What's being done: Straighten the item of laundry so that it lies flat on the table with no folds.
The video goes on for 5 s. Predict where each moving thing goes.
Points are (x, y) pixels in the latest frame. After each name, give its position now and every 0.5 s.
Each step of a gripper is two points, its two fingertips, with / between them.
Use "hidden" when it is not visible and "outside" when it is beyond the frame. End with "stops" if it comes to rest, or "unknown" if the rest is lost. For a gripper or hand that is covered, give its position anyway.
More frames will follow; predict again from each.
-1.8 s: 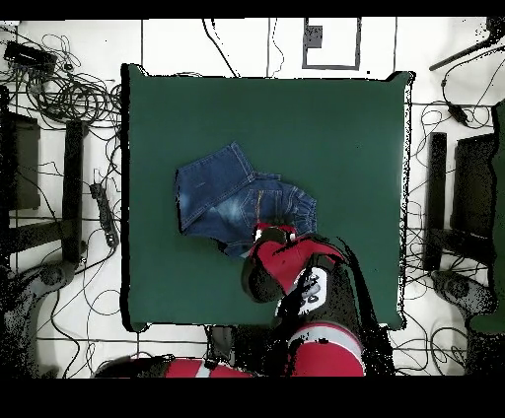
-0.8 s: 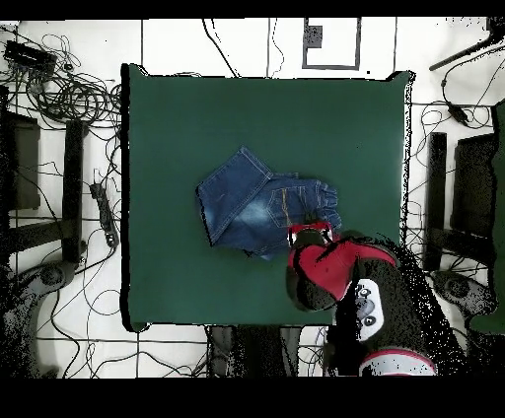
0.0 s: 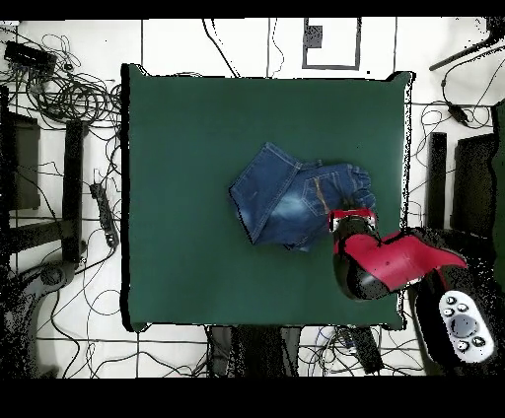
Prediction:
blue denim jeans: (298, 200) (309, 197) stops
gripper: (348, 200)/(348, 200) (354, 197)/(360, 197) (349, 192)/(365, 191) (349, 198)/(365, 200) (335, 207)/(351, 208) (325, 199)/(341, 201) (299, 190)/(315, 191) (284, 192)/(301, 192) (293, 206)/(309, 206) (295, 218)/(311, 218) (293, 216)/(309, 216)

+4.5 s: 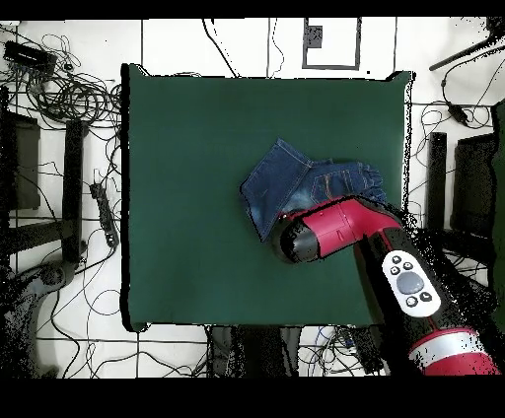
gripper: (295, 218)/(311, 218) (293, 216)/(309, 216) (293, 216)/(309, 218) (292, 213)/(308, 215) (278, 214)/(294, 216) (271, 214)/(287, 214) (271, 207)/(286, 204) (278, 214)/(293, 212) (284, 214)/(300, 213) (287, 216)/(303, 215) (293, 207)/(309, 207)

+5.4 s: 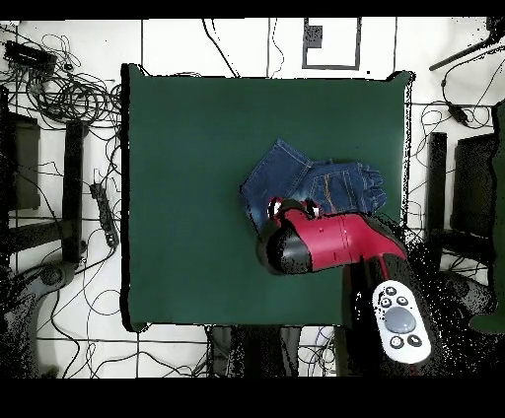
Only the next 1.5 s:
gripper: (290, 198)/(306, 200) (284, 191)/(300, 195) (291, 193)/(307, 199) (315, 207)/(330, 213)

